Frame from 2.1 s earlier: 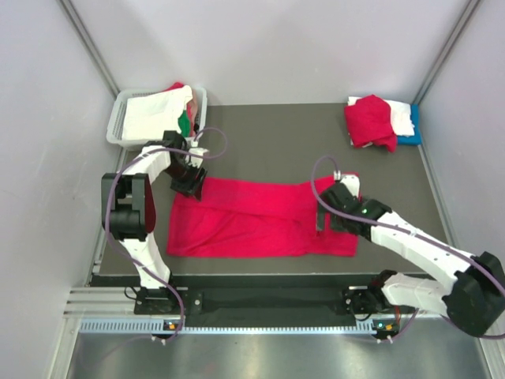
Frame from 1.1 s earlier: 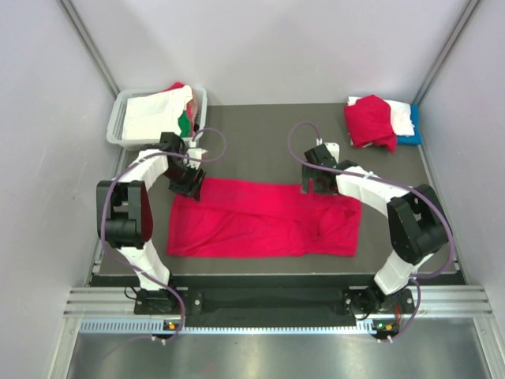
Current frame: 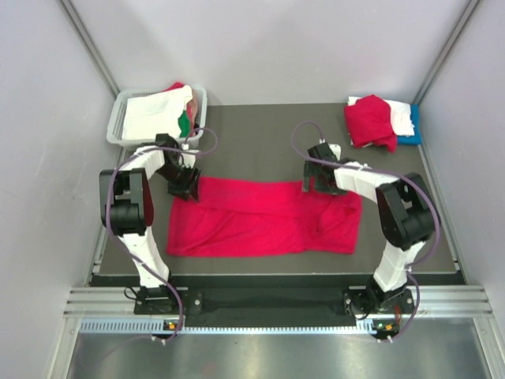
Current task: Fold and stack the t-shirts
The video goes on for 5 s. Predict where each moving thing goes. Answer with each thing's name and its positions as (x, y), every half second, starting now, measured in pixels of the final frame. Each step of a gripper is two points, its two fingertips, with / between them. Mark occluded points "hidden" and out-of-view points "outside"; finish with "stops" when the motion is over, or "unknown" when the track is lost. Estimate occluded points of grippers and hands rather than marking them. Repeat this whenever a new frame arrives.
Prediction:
red t-shirt: (264, 215) (261, 197) (261, 195) (261, 195) (261, 195) (261, 195) (261, 195) (261, 196) (262, 198) (264, 202) (261, 198)
robot's left gripper: (187, 200)/(197, 201) (183, 186)/(193, 186) (175, 185)/(187, 187) (168, 183)/(181, 187) (168, 219)/(180, 223) (170, 219)/(182, 223) (170, 218)/(182, 222) (170, 218)/(181, 221) (168, 217)/(180, 220) (165, 208)/(177, 211) (164, 209)/(176, 213)
robot's right gripper: (310, 189)/(336, 192) (308, 168)/(332, 172) (313, 164)/(340, 166) (316, 203)/(345, 202) (318, 231)/(347, 230) (317, 224)/(345, 225) (318, 222)/(345, 225) (328, 224)/(330, 224) (325, 224)/(325, 224) (328, 233)/(330, 233) (321, 201)/(323, 201)

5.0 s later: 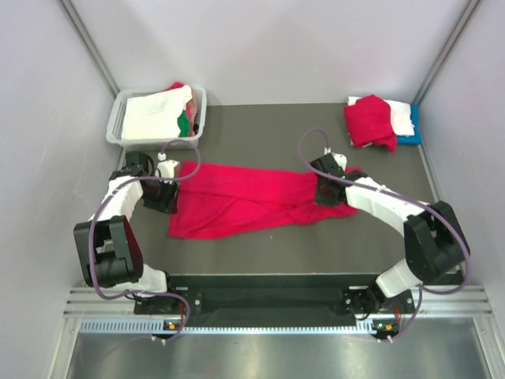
robot's left gripper: (164, 209)/(176, 213) (164, 210)/(176, 214) (169, 210)/(176, 214) (169, 237)/(174, 240) (168, 236)/(179, 243) (175, 239)/(178, 240) (177, 237)/(177, 237) stops
robot's right gripper: (321, 202)/(322, 202) (320, 197)/(328, 198) (312, 201)/(325, 201) (309, 214)/(321, 213) (304, 216)/(315, 216) (303, 216)/(314, 216) (308, 214)/(310, 214) (298, 217)/(310, 216) (312, 227)/(313, 226) (308, 221)/(319, 220) (312, 221)/(312, 221)

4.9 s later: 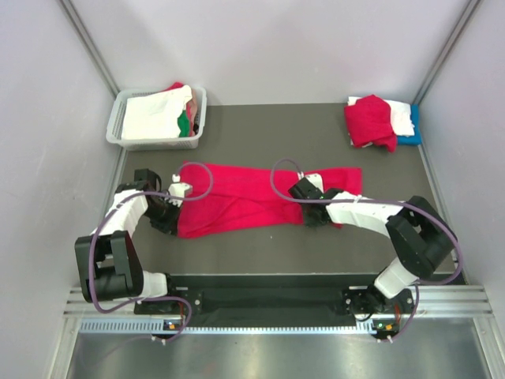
red t-shirt: (264, 197) (263, 198) (261, 197) (262, 193) (265, 188) stops
robot's left gripper: (176, 234)/(176, 234) (176, 234)/(176, 234) (176, 234)/(176, 234) (172, 223)/(172, 223) (170, 180)/(170, 180) (172, 183)/(172, 183) (175, 192)/(175, 192) (174, 188)/(174, 188) (171, 171)/(180, 172) (167, 173)/(185, 177) (191, 190)/(207, 196)
robot's right gripper: (312, 222)/(314, 222) (318, 218)/(318, 218) (331, 211)/(331, 211) (338, 194)/(338, 194) (339, 189)/(339, 189) (344, 183)/(344, 183) (337, 181)/(337, 181) (334, 174)/(334, 174) (334, 176)/(334, 176) (334, 176)/(335, 176) (329, 160)/(344, 161)

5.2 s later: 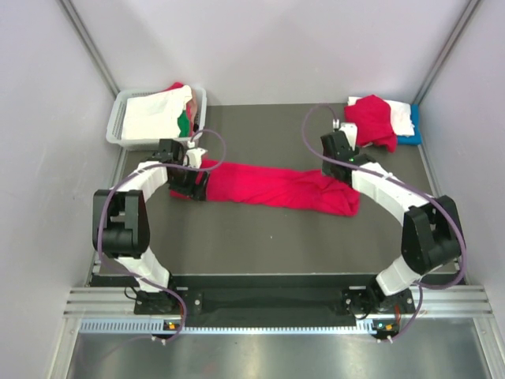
robot's left gripper: (189, 193)/(206, 199) (188, 192)/(204, 199) (187, 187)/(203, 194) (186, 187)/(203, 195) (186, 187)/(202, 195) (184, 177)/(201, 185) (181, 180)/(197, 187) (180, 179)/(197, 186) (182, 161)/(199, 168) (183, 175)/(198, 182) (181, 159)/(197, 168)
robot's right gripper: (331, 169)/(346, 170) (329, 188)/(341, 188) (321, 174)/(332, 174) (318, 162)/(329, 162) (323, 170)/(335, 170) (314, 175)/(324, 175) (305, 157)/(314, 157) (317, 160)/(327, 161) (318, 195)/(328, 196) (317, 192)/(328, 193) (316, 197)/(332, 198)

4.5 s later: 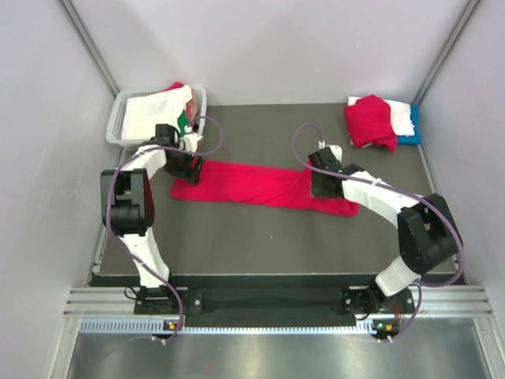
red t-shirt: (267, 185) (267, 185) (267, 186) (267, 186) (267, 186) (267, 186) (267, 186) (267, 186) (265, 185) (261, 183) (256, 183)
robot's left gripper: (183, 174)/(198, 182) (181, 158)/(197, 167) (188, 174)/(203, 181) (186, 184)/(200, 192) (180, 193)/(193, 205) (187, 183)/(201, 193) (184, 181)/(198, 190) (185, 183)/(199, 194) (186, 186)/(199, 198) (194, 201)/(205, 214) (199, 213)/(209, 227)
robot's right gripper: (316, 193)/(328, 194) (316, 198)/(332, 199) (316, 200)/(332, 201) (317, 201)/(333, 202) (317, 196)/(334, 197) (317, 197)/(335, 198) (317, 197)/(335, 198) (319, 190)/(336, 191) (314, 187)/(331, 186) (305, 173)/(321, 172) (290, 161)/(306, 159)

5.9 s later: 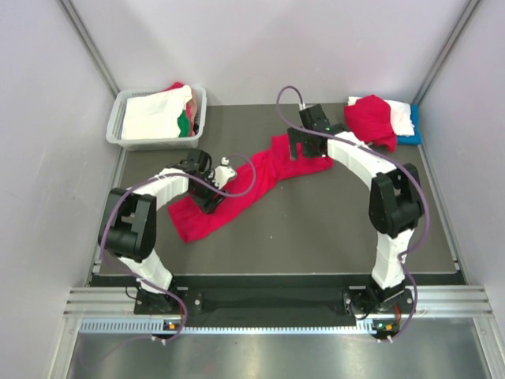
robot's left gripper: (204, 200)/(213, 212) (203, 200)/(212, 212) (204, 202)/(212, 214) (204, 202)/(212, 213) (206, 208)/(210, 215) (223, 220)/(226, 227) (241, 226)/(244, 233) (226, 215)/(230, 222) (224, 220)/(227, 226) (203, 197)/(212, 206) (197, 222)/(202, 228)
robot's right gripper: (295, 158)/(320, 154) (296, 171)/(320, 168) (298, 165)/(322, 163) (301, 161)/(325, 160) (300, 156)/(324, 155) (300, 152)/(323, 153) (300, 150)/(323, 150) (302, 152)/(325, 152) (303, 152)/(328, 151) (290, 152)/(315, 148) (290, 155)/(315, 151)

